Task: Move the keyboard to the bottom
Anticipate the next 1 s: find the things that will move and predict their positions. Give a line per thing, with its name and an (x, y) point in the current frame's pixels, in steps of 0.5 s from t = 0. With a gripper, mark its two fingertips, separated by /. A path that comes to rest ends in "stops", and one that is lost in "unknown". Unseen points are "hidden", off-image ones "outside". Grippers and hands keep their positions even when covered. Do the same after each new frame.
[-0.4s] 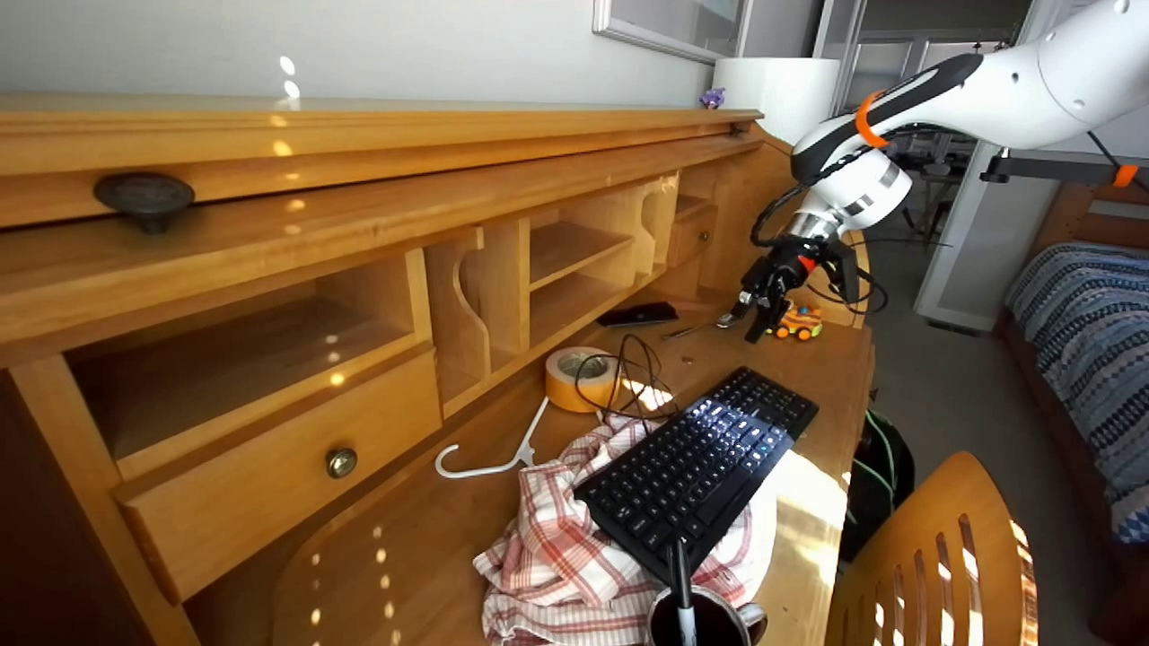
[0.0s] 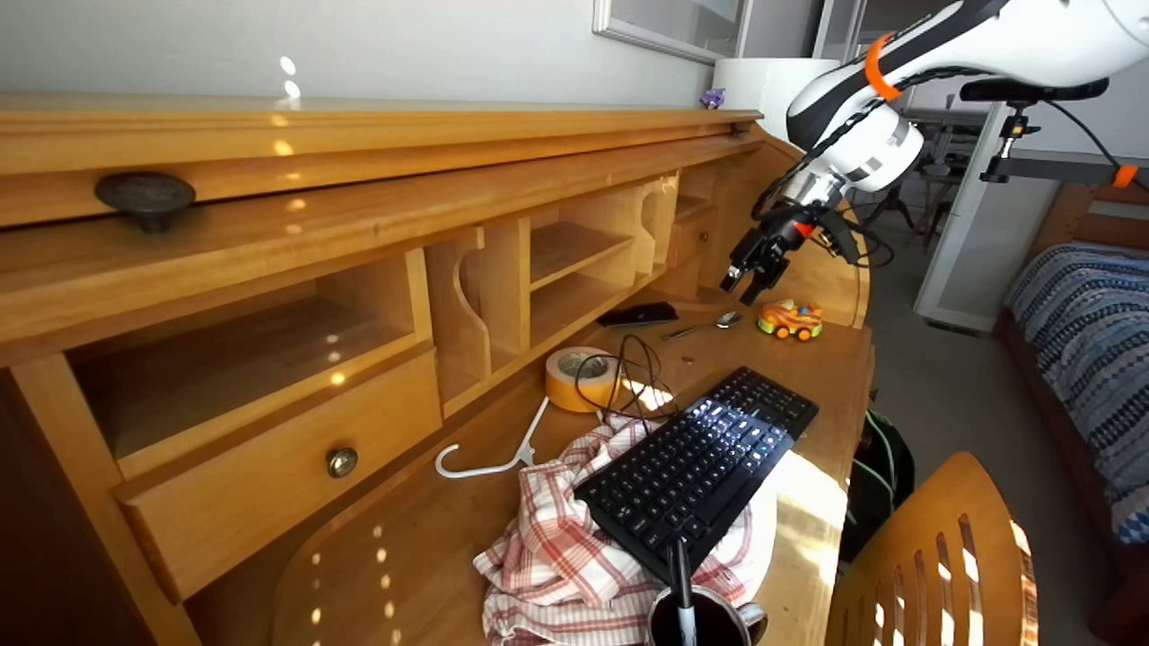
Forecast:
gripper: (742, 306)/(724, 294) (767, 251)/(743, 256) (851, 215)/(831, 236)

